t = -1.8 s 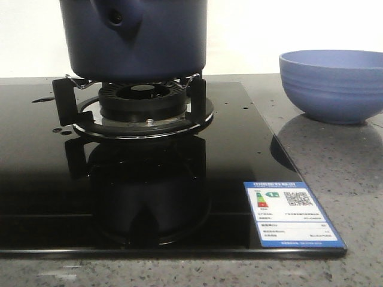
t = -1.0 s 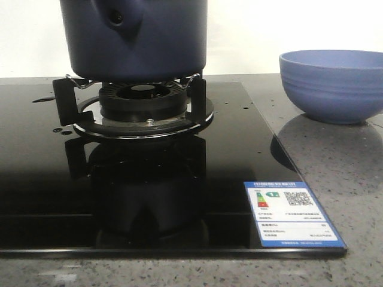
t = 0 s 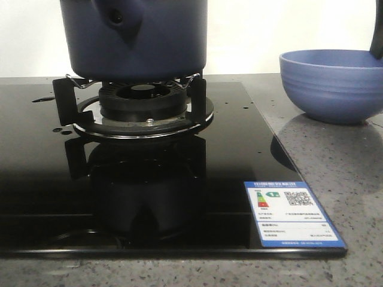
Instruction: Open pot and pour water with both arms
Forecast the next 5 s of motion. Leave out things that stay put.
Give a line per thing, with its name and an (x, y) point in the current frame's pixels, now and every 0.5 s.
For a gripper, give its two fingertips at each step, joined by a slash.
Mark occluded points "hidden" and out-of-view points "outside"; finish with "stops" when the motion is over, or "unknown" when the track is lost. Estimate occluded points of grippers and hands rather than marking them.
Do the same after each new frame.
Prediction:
light blue bowl: (337, 87) (337, 74) (336, 25) hidden hidden hidden hidden hidden hidden hidden hidden
right gripper: (376, 58)/(382, 61) (382, 67)/(382, 71) outside outside outside outside outside outside outside outside outside

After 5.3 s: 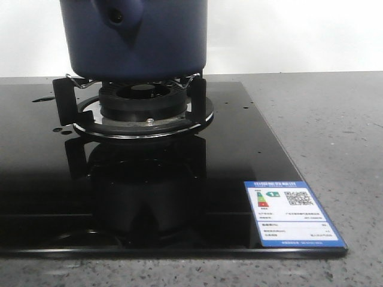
light blue bowl: hidden (294, 0) (336, 67) (334, 80) (335, 88) (335, 92) stops
right gripper: outside outside (382, 63)/(382, 68) (381, 79)/(382, 84) (380, 65)/(382, 70) outside outside outside outside outside outside

